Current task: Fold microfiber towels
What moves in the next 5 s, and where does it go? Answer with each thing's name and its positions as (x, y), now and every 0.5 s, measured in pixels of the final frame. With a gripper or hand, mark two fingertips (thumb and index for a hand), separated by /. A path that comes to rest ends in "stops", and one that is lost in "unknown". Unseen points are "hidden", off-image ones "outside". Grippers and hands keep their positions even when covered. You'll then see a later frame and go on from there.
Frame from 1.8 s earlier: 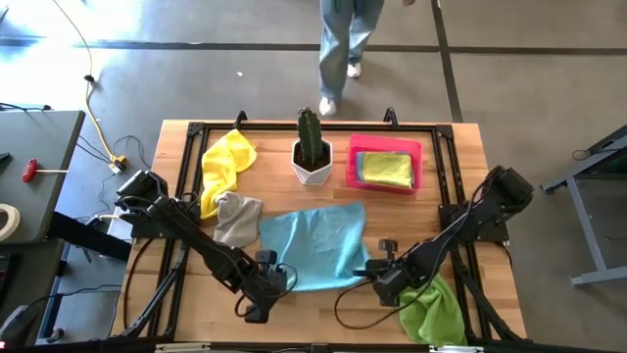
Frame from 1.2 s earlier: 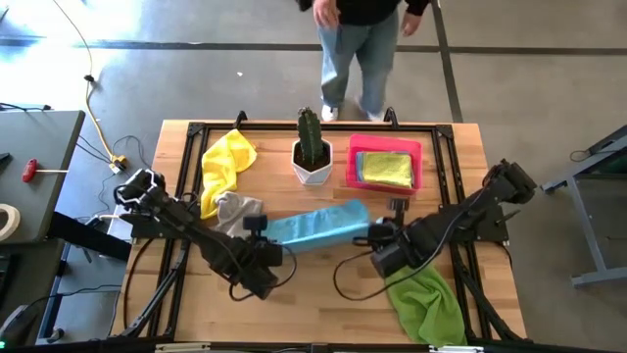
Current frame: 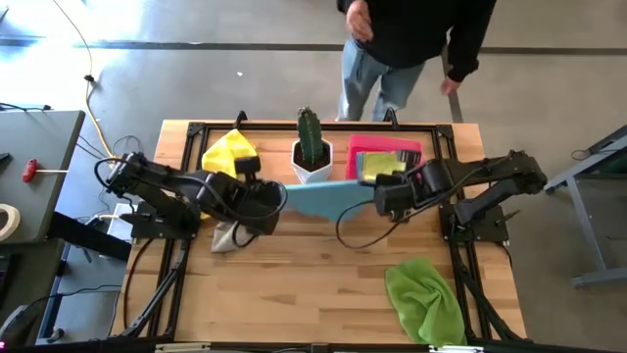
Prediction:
light blue towel: (328, 198) (323, 226) (319, 248) (317, 242) (318, 237) (318, 235) (318, 229) (317, 225) (317, 224) (315, 220) (314, 219)
hand on the left: (370, 27)/(367, 40) (377, 15)/(372, 27) (372, 19)/(366, 28) (347, 53)/(343, 60) (370, 26)/(366, 33) (394, 3)/(389, 8) (395, 12)/(395, 22) (366, 24)/(363, 30) (351, 6)/(348, 12) (277, 14)/(274, 20) (221, 23)/(219, 30)
hand on the right: (442, 89)/(447, 95) (421, 75)/(425, 80) (403, 61)/(407, 67) (385, 50)/(384, 56) (380, 50)/(377, 58) (397, 47)/(399, 55) (394, 48)/(397, 55) (377, 18)/(372, 25) (360, 5)/(356, 10) (331, 30)/(332, 37) (305, 52)/(309, 59)
robot's left gripper: (268, 190)/(268, 190) (271, 262)/(271, 263) (271, 293)/(271, 293) (270, 264)/(270, 264) (274, 250)/(274, 250) (279, 231)/(279, 231) (270, 212)/(270, 212) (267, 204)/(267, 204) (267, 203)/(267, 203) (264, 199)/(264, 200) (259, 221)/(259, 228)
robot's right gripper: (390, 184)/(390, 184) (385, 256)/(385, 256) (381, 277)/(381, 276) (375, 243)/(375, 242) (371, 229)/(371, 229) (369, 216)/(369, 216) (364, 200)/(364, 200) (361, 198)/(361, 198) (365, 200)/(365, 193) (360, 215)/(360, 208) (361, 222)/(361, 214)

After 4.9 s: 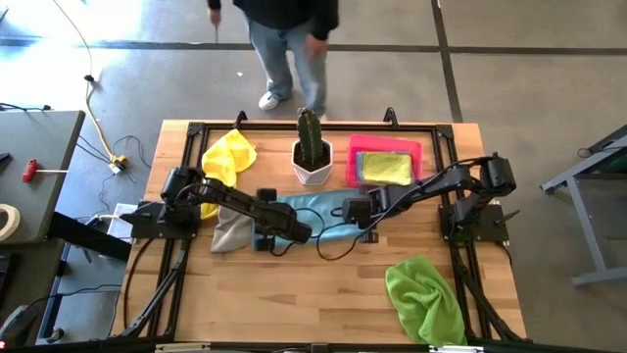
light blue towel: (313, 218) (315, 224) (317, 230) (319, 236) (319, 238) (319, 239) (318, 240) (319, 242) stops
hand on the left: (218, 20)/(216, 26) (234, 35)/(232, 43) (251, 51)/(249, 59) (263, 64)/(262, 72) (258, 67)/(257, 75) (245, 70)/(242, 79) (232, 73)/(228, 81) (215, 64)/(210, 73) (194, 51)/(188, 58) (173, 37)/(165, 44) (175, 40)/(169, 46)
hand on the right: (308, 51)/(312, 59) (294, 54)/(296, 62) (281, 58)/(280, 65) (269, 61)/(266, 68) (260, 63)/(261, 71) (249, 64)/(249, 71) (237, 68)/(235, 74) (245, 70)/(243, 77) (265, 71)/(267, 79) (286, 72)/(290, 81) outside
robot's left gripper: (260, 214)/(260, 221) (270, 235)/(269, 242) (272, 262)/(270, 270) (272, 256)/(270, 264) (274, 252)/(273, 259) (271, 253)/(271, 261) (272, 261)/(272, 268) (272, 262)/(273, 270) (273, 263)/(273, 271) (276, 267)/(276, 274) (276, 270)/(277, 277)
robot's right gripper: (360, 221)/(360, 214) (365, 229)/(365, 222) (373, 231)/(372, 224) (380, 219)/(382, 211) (375, 225)/(378, 219) (369, 230)/(378, 222) (363, 234)/(371, 227) (369, 231)/(378, 224) (374, 238)/(384, 231) (375, 243)/(384, 238) (380, 238)/(380, 238)

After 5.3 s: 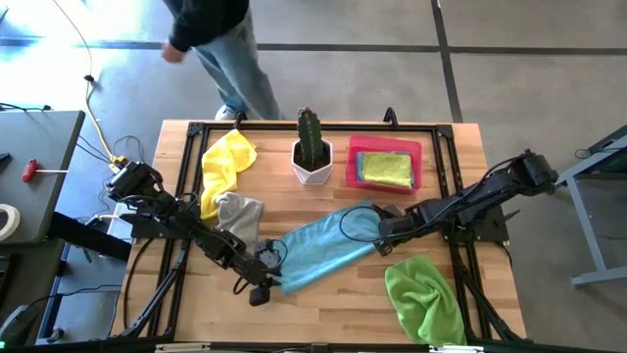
light blue towel: (323, 246) (324, 244) (318, 249) (310, 254) (304, 258) stops
hand on the left: (181, 58)/(173, 63) outside outside outside (103, 9)/(97, 13) outside outside outside outside (158, 5)/(152, 9) (238, 10)/(229, 17)
robot's left gripper: (281, 277)/(281, 285) (283, 289)/(282, 297) (272, 309)/(270, 318) (257, 321)/(255, 330) (255, 321)/(253, 330) (256, 318)/(254, 327) (259, 314)/(256, 323) (261, 311)/(258, 320) stops
robot's right gripper: (385, 238)/(385, 238) (380, 225)/(380, 225) (340, 242)/(340, 242) (313, 265)/(313, 265) (307, 279)/(307, 279) (295, 286)/(295, 285) (294, 294)/(294, 279) (290, 300)/(289, 288) (286, 303)/(284, 287) (287, 289)/(286, 273) (291, 280)/(291, 277)

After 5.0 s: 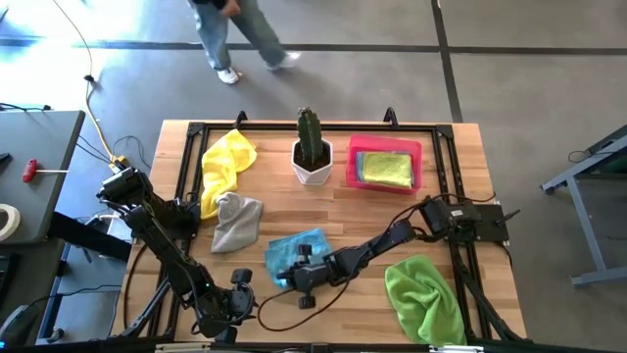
light blue towel: (299, 259) (312, 262) (355, 226) (400, 172) (416, 152) (388, 160) (384, 163) stops
hand on the left: (238, 10)/(229, 17) (293, 18)/(287, 25) (380, 22)/(373, 31) (435, 29)/(426, 37) outside (519, 2)/(512, 7) outside outside outside outside outside
robot's left gripper: (258, 308)/(256, 317) (257, 310)/(255, 318) (259, 305)/(257, 314) (263, 288)/(262, 296) (267, 279)/(266, 287) stops
robot's right gripper: (291, 280)/(291, 277) (298, 275)/(298, 275) (346, 211)/(346, 211) (399, 148)/(399, 148) (419, 127)/(419, 127) (369, 153)/(369, 153) (366, 166)/(367, 162) (368, 168)/(371, 159) (392, 179)/(397, 171) (400, 179)/(401, 176) (412, 179)/(412, 179)

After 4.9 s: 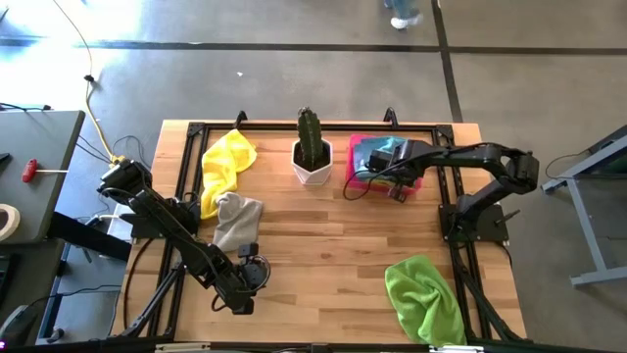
green towel: (426, 302) (426, 302) (426, 302) (426, 302) (426, 302) (409, 291) (392, 283) (385, 280) (379, 277) (354, 265) (353, 264)
robot's left gripper: (266, 278)/(265, 286) (266, 277)/(266, 286) (267, 277)/(266, 285) (267, 277)/(267, 285) (277, 279)/(277, 288) (280, 279)/(280, 287) (279, 279)/(279, 287) (280, 277)/(280, 285) stops
robot's right gripper: (407, 177)/(407, 177) (409, 190)/(411, 185) (416, 213)/(423, 205) (409, 260)/(415, 252) (403, 298)/(405, 288) (401, 300)/(402, 289) (340, 265)/(342, 255) (364, 302)/(367, 292) (361, 285)/(363, 275) (320, 256)/(321, 246) (348, 301)/(349, 292)

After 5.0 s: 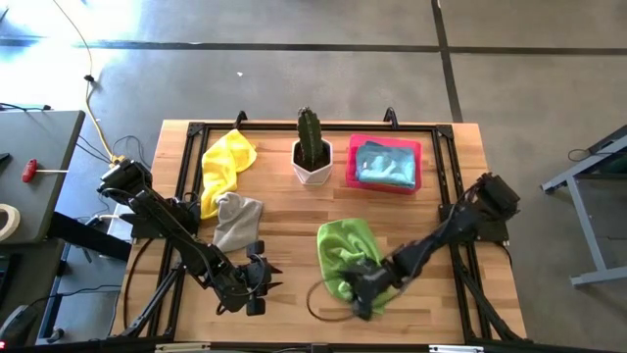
green towel: (353, 264) (353, 264) (353, 264) (352, 263) (352, 263) (343, 260) (332, 255) (327, 236) (327, 224) (324, 224) (321, 231)
robot's left gripper: (282, 274)/(283, 283) (282, 274)/(283, 283) (282, 274)/(283, 283) (282, 274)/(283, 283) (287, 278)/(286, 287) (300, 281)/(298, 291) (311, 256)/(311, 266) (311, 236)/(314, 252) (321, 253)/(321, 268) (330, 243)/(332, 257) (329, 259)/(329, 259)
robot's right gripper: (348, 301)/(349, 292) (373, 316)/(375, 306) (374, 314)/(374, 304) (374, 306)/(374, 301) (371, 305)/(371, 305) (349, 274)/(349, 274) (334, 236)/(334, 236) (335, 187)/(335, 187) (340, 190)/(340, 190) (343, 194)/(343, 194) (355, 194)/(355, 194)

